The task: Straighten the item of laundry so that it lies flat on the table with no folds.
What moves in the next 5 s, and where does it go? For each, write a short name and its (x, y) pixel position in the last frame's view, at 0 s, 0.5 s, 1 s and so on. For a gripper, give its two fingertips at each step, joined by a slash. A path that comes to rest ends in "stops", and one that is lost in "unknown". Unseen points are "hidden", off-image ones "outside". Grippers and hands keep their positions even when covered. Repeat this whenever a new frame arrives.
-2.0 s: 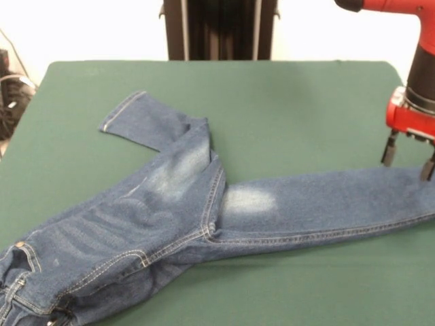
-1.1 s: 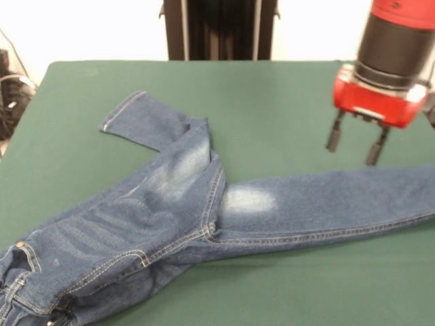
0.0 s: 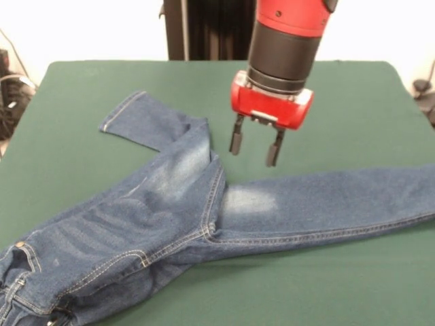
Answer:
gripper: (266, 166)/(240, 156) (283, 167)/(257, 160) (267, 158)/(243, 152) (262, 150)/(239, 145) (254, 147)/(231, 143) (248, 140)/(225, 136) (239, 129)/(216, 124) (230, 127)/(206, 123) (215, 127)/(192, 123) (195, 128)/(172, 124) (183, 129)/(160, 125)

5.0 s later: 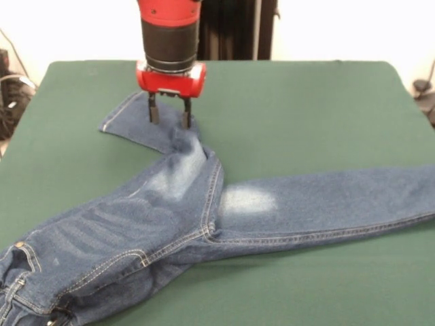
gripper: (183, 129)/(160, 125) (179, 127)/(156, 124) (181, 125)/(158, 123) (183, 119)/(160, 117) (178, 109)/(155, 107) (175, 108)/(152, 105) (165, 110)/(141, 108) (163, 113)/(140, 112) (168, 125)/(146, 126) (168, 128)/(146, 128) (162, 130)/(160, 130)

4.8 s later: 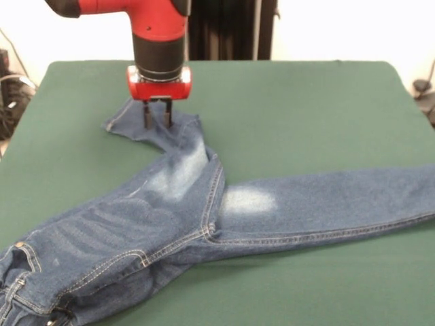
blue denim jeans: (186, 215) (186, 215) (186, 215) (188, 216) (192, 217) (195, 218) (195, 218) (196, 218) (200, 217) (208, 213) (213, 211)
gripper: (168, 129)/(151, 129) (161, 129)/(161, 129) (162, 129)/(162, 129) (172, 128)/(172, 128) (214, 129)/(214, 129) (251, 139)/(251, 139) (257, 143)/(257, 143) (268, 147)/(268, 147) (306, 148)/(306, 148) (348, 134)/(348, 134) (374, 112)/(357, 125)

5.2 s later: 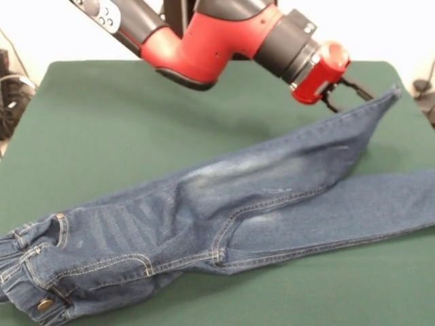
gripper: (377, 104)/(361, 118) (381, 87)/(364, 102) (353, 53)/(333, 66) (328, 73)/(303, 82) (324, 100)/(298, 106) (322, 109)/(296, 113) (324, 120)/(297, 125) (352, 121)/(327, 126) (376, 113)/(351, 119) (371, 124)/(348, 129) (375, 130)/(354, 136)

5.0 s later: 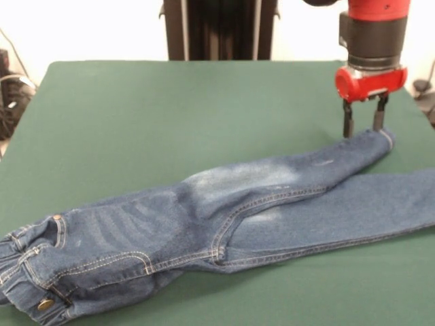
gripper: (376, 131)/(354, 136) (375, 129)/(353, 133) (368, 129)/(347, 134) (362, 135)/(342, 139) (362, 134)/(341, 138) (356, 129)/(333, 132) (340, 111)/(313, 113) (361, 95)/(333, 97) (372, 97)/(346, 98) (386, 108)/(361, 109) (382, 118)/(358, 118)

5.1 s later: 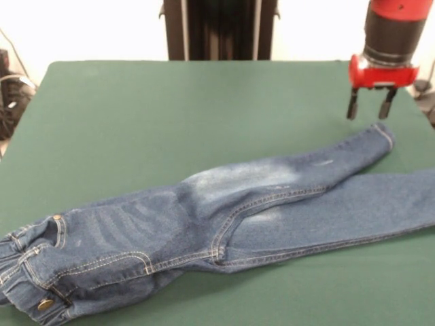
gripper: (382, 118)/(358, 118) (362, 131)/(340, 130) (363, 132)/(340, 132) (363, 136)/(338, 135) (371, 140)/(344, 139) (376, 133)/(349, 130) (388, 120)/(359, 117) (393, 123)/(364, 121) (405, 124)/(375, 121) (400, 131)/(371, 129) (392, 136)/(365, 133)

